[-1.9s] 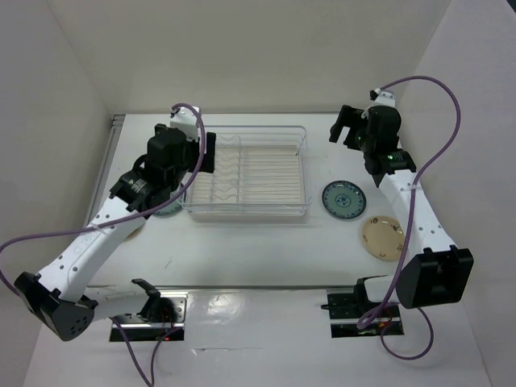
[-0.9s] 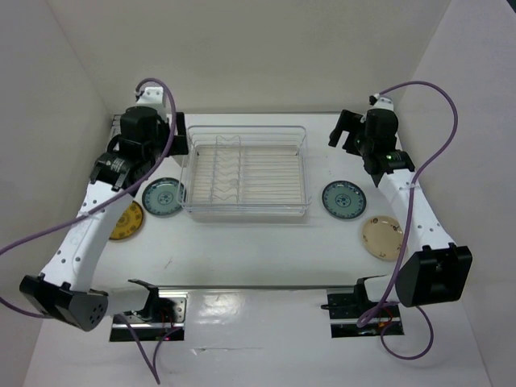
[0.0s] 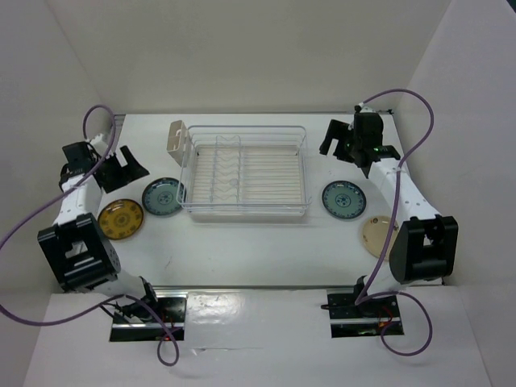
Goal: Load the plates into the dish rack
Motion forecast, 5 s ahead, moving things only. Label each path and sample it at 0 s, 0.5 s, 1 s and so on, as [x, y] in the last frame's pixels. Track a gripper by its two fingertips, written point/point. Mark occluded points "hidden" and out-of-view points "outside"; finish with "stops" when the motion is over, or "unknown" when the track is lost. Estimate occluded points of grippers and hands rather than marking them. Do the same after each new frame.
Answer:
blue patterned plate: [164, 197] [164, 197] [164, 197] [168, 196] [149, 175] [130, 132] [180, 109] [208, 111] [217, 119] [221, 128] [227, 140]
robot's left gripper: [128, 182]/[148, 172] [132, 185]/[150, 178] [141, 190]/[155, 184] [153, 194]/[156, 193] [131, 172]/[131, 172] [98, 129]/[98, 129] [167, 93]/[167, 93] [202, 98]/[202, 98] [214, 106]/[214, 106] [217, 113]/[217, 113] [225, 127]/[225, 127]
robot's right gripper: [321, 147]/[346, 155] [322, 146]/[347, 153] [322, 145]/[347, 153] [324, 146]/[348, 153] [325, 145]/[350, 152] [328, 140]/[354, 146] [335, 127]/[362, 135] [338, 138]/[366, 146] [339, 142]/[366, 152] [341, 146]/[368, 155] [342, 154]/[368, 167]

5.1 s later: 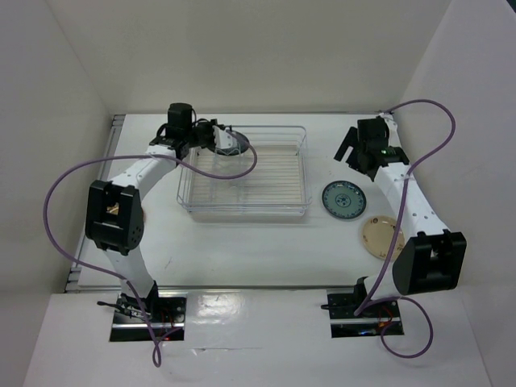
yellow patterned plate: [121, 219] [121, 219] [121, 219] [121, 219] [121, 219] [121, 219] [121, 219] [132, 208] [125, 161] [142, 114] [201, 130]
robot's left gripper: [225, 130]/[225, 130] [222, 117]/[230, 142] [147, 81]/[178, 87] [118, 197]/[142, 181] [127, 235]/[136, 211] [136, 249]/[137, 228] [135, 242]/[130, 224] [135, 230]/[135, 230] [111, 176]/[111, 176] [112, 112]/[112, 112] [187, 113]/[187, 113]
robot's right gripper: [342, 157]/[368, 170] [342, 178]/[367, 192] [340, 172]/[365, 183] [333, 165]/[356, 176] [327, 156]/[348, 169] [330, 161]/[351, 174] [328, 160]/[349, 173] [328, 160]/[349, 173] [328, 160]/[349, 173] [328, 155]/[349, 168] [332, 153]/[353, 166]

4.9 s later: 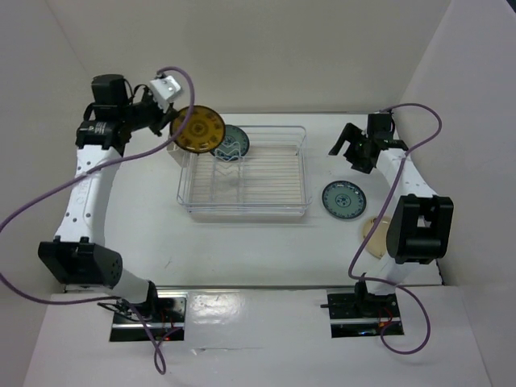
yellow patterned plate: [198, 129] [217, 136] [222, 130] [224, 141] [226, 148] stops
blue patterned plate: [343, 199] [343, 199] [343, 199] [343, 199] [343, 199] [343, 199] [343, 199] [346, 199] [351, 183] [330, 124] [312, 119]
robot's left gripper: [179, 113]/[179, 113] [213, 126]/[213, 126] [213, 110]/[213, 110] [216, 126]/[216, 126] [222, 123]/[230, 147] [208, 106]/[232, 121] [207, 128]/[230, 136] [205, 136]/[228, 144] [208, 136]/[230, 145] [249, 134]/[264, 148] [276, 136]/[297, 152]
robot's right gripper: [331, 153]/[352, 166] [336, 153]/[358, 167] [335, 159]/[357, 172] [335, 159]/[357, 172] [339, 160]/[362, 173] [333, 162]/[351, 174] [331, 175]/[343, 183] [330, 187]/[334, 189] [337, 173]/[338, 173] [324, 109]/[324, 109] [314, 104]/[314, 104]

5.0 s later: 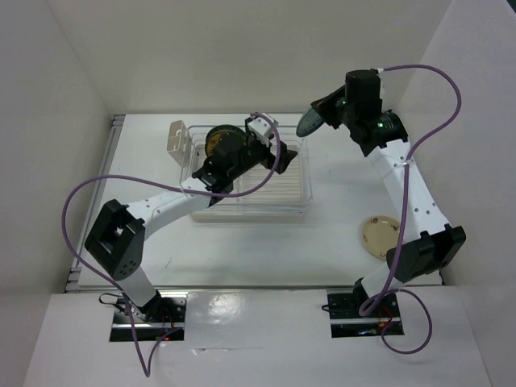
blue patterned plate: [312, 119] [301, 134] [301, 135] [252, 121] [238, 141] [229, 137] [223, 137] [222, 145] [225, 155] stops
robot's left gripper: [276, 136]/[297, 152] [286, 130]/[302, 142] [289, 133]/[289, 133] [242, 124]/[242, 124] [223, 138]/[223, 138] [220, 130]/[220, 130] [213, 130]/[213, 130] [213, 137]/[213, 137] [212, 144]/[213, 146] [209, 126]/[222, 147] [207, 110]/[223, 133]
robot's right gripper: [314, 104]/[314, 104] [307, 118]/[307, 118] [303, 118]/[303, 118] [301, 119]/[320, 142] [322, 148]/[347, 167] [328, 164]/[352, 183] [326, 168]/[350, 187] [327, 169]/[350, 188] [342, 193]/[362, 210] [350, 205]/[370, 216] [364, 226]/[383, 234]

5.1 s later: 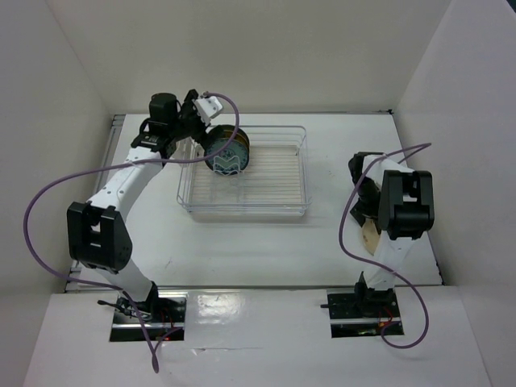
beige plate: [385, 238] [375, 216] [345, 148] [317, 128] [307, 128] [306, 131] [296, 140] [268, 129] [228, 132] [224, 151] [224, 152]
robot's left gripper: [207, 110]/[223, 133] [208, 107]/[224, 129] [262, 128]/[273, 153] [299, 136]/[317, 158] [290, 130]/[310, 144] [283, 140]/[303, 157] [289, 137]/[289, 137] [270, 134]/[270, 134] [217, 117]/[217, 117] [217, 144]/[217, 144] [219, 142]/[219, 142]
robot's right gripper: [365, 227]/[380, 233] [361, 198]/[361, 198] [353, 127]/[353, 127] [323, 111]/[323, 111] [312, 113]/[312, 113] [316, 115]/[316, 115] [303, 124]/[303, 124] [288, 112]/[304, 137] [309, 127]/[332, 145] [311, 140]/[336, 157] [310, 143]/[334, 160]

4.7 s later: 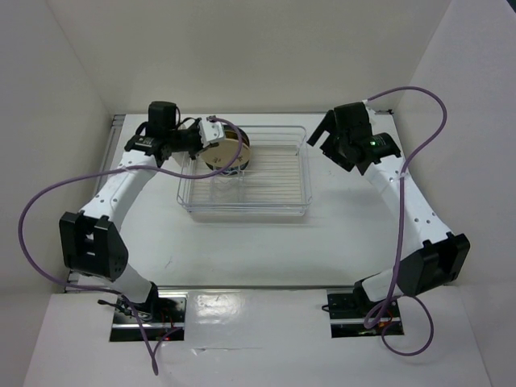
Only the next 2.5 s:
beige plate: [224, 152] [224, 152] [222, 147] [222, 158] [226, 162] [226, 163]
robot's left gripper: [218, 143]/[218, 143] [219, 141]/[219, 141] [217, 136]/[217, 136] [218, 148]/[218, 148] [215, 145]/[222, 161] [208, 112]/[223, 134]
robot's right gripper: [311, 142]/[335, 159] [309, 144]/[333, 161] [308, 146]/[332, 162] [308, 149]/[332, 165] [307, 157]/[331, 171] [308, 158]/[334, 170]

